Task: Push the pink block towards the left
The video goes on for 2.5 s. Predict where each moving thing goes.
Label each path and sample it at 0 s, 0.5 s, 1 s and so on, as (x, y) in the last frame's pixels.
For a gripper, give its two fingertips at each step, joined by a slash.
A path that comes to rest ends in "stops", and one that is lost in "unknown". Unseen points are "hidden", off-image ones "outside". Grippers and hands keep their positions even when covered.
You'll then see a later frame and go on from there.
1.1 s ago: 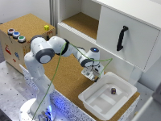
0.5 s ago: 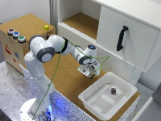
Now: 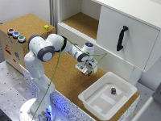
pinkish-red block: (84, 73) (80, 70) (74, 66) (67, 62) (63, 59) (62, 58)
gripper: (87, 71)/(87, 71) (84, 68)/(84, 68) (80, 64)/(80, 64) (71, 60)/(71, 60) (65, 55)/(65, 55) (64, 53)/(64, 53)

